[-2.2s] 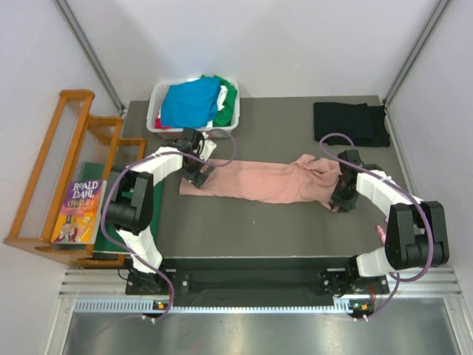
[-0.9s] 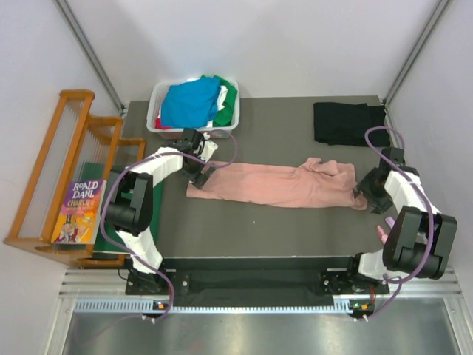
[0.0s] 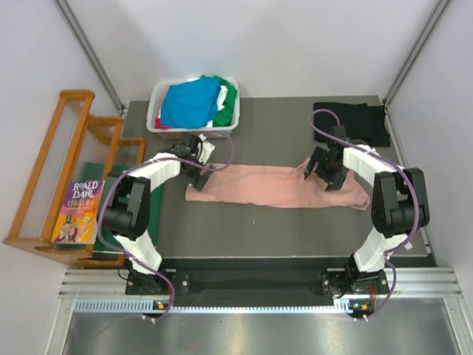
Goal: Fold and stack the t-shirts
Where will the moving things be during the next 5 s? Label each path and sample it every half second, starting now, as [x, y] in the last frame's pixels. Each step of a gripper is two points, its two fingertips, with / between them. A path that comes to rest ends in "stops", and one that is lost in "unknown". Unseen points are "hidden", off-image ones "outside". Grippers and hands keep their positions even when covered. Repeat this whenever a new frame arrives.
robot's right gripper: [307, 178]/[326, 188] [309, 169]/[328, 178] [310, 149]/[331, 160] [317, 153]/[337, 162] [325, 155]/[327, 155] [336, 155]/[336, 155] [329, 214]/[332, 216] [325, 169]/[338, 175] [330, 187]/[345, 194] [333, 189]/[344, 194] [345, 167]/[346, 168]

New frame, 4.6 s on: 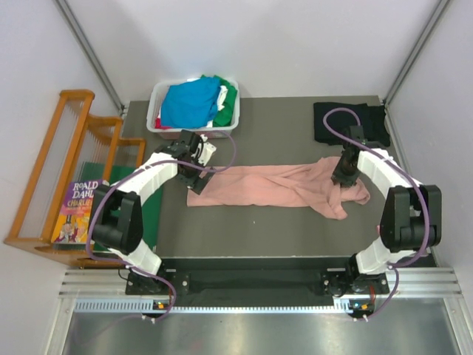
robot's right gripper: [337, 184]/[341, 186] [346, 168]/[347, 168] [332, 161]/[347, 171] [318, 156]/[338, 166] [312, 180]/[329, 187] [318, 161]/[321, 162] [316, 163]/[324, 167] [315, 176]/[322, 178] [319, 174]/[319, 174] [312, 173]/[328, 180] [319, 178]/[320, 178]

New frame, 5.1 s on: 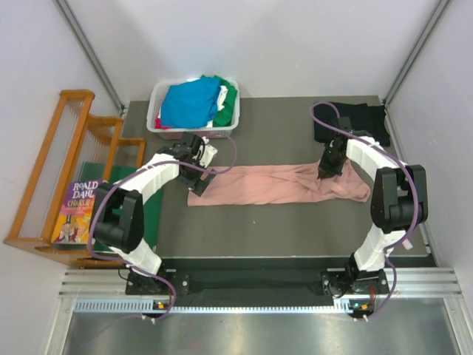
robot's right gripper: [319, 178]/[320, 178] [317, 151]/[317, 151] [322, 142]/[322, 142] [316, 159]/[316, 159] [306, 174]/[325, 180] [318, 175]/[335, 181] [329, 174]/[340, 179] [337, 167]/[337, 167] [329, 156]/[346, 166] [331, 175]/[341, 180] [328, 180]/[335, 184]

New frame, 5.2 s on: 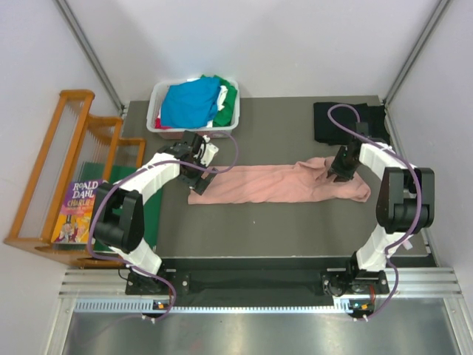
robot's left gripper: [182, 178]/[201, 192] [182, 178]/[201, 192] [182, 178]/[201, 192] [182, 179]/[201, 192] [182, 180]/[201, 194] [182, 180]/[201, 194] [182, 180]/[201, 194] [181, 179]/[200, 193] [183, 179]/[203, 191] [181, 176]/[201, 180] [187, 181]/[205, 182]
robot's right gripper: [328, 177]/[334, 180] [328, 175]/[332, 178] [327, 176]/[332, 179] [328, 179]/[333, 182] [328, 180]/[330, 181] [333, 177]/[333, 177] [348, 171]/[348, 171] [348, 172]/[361, 181] [309, 171]/[323, 177] [274, 178]/[287, 179] [269, 176]/[281, 177]

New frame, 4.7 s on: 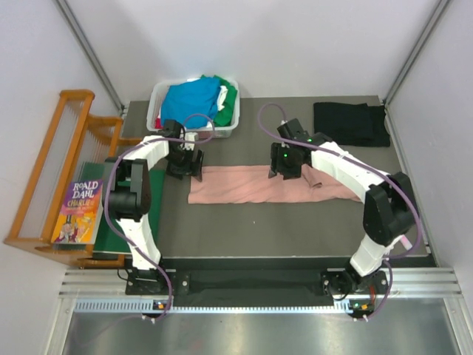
pink t-shirt: [283, 183] [283, 183] [283, 183] [283, 183] [279, 183] [272, 183] [265, 183] [258, 186] [251, 186] stops
robot's left gripper: [183, 179]/[202, 180] [187, 177]/[205, 180] [208, 171]/[225, 181] [207, 178]/[223, 188] [203, 176]/[219, 188] [202, 182]/[217, 194] [198, 192]/[211, 206] [182, 222]/[193, 236] [179, 217]/[192, 233] [162, 170]/[184, 178] [182, 185]/[200, 194]
robot's right gripper: [270, 176]/[283, 178] [296, 169]/[307, 172] [328, 166]/[338, 172] [335, 174]/[344, 180] [341, 182]/[350, 187] [335, 178]/[345, 183] [314, 166]/[323, 169] [311, 163]/[319, 166] [299, 152]/[307, 154] [284, 135]/[306, 137] [284, 170]/[303, 170]

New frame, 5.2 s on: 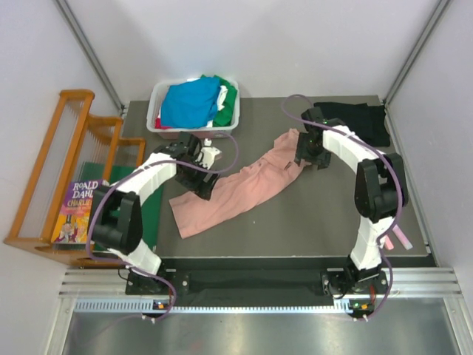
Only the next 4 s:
robot's left gripper: [193, 187]/[210, 199] [196, 196]/[211, 209] [195, 197]/[209, 211] [192, 199]/[206, 212] [189, 201]/[203, 215] [185, 201]/[200, 215] [184, 203]/[200, 217] [187, 197]/[202, 210] [199, 201]/[210, 218]
robot's right gripper: [301, 165]/[318, 168] [299, 157]/[314, 161] [302, 158]/[318, 163] [292, 148]/[306, 153] [302, 168]/[316, 173] [298, 158]/[311, 162] [287, 147]/[300, 152] [279, 132]/[289, 139] [283, 121]/[293, 128]

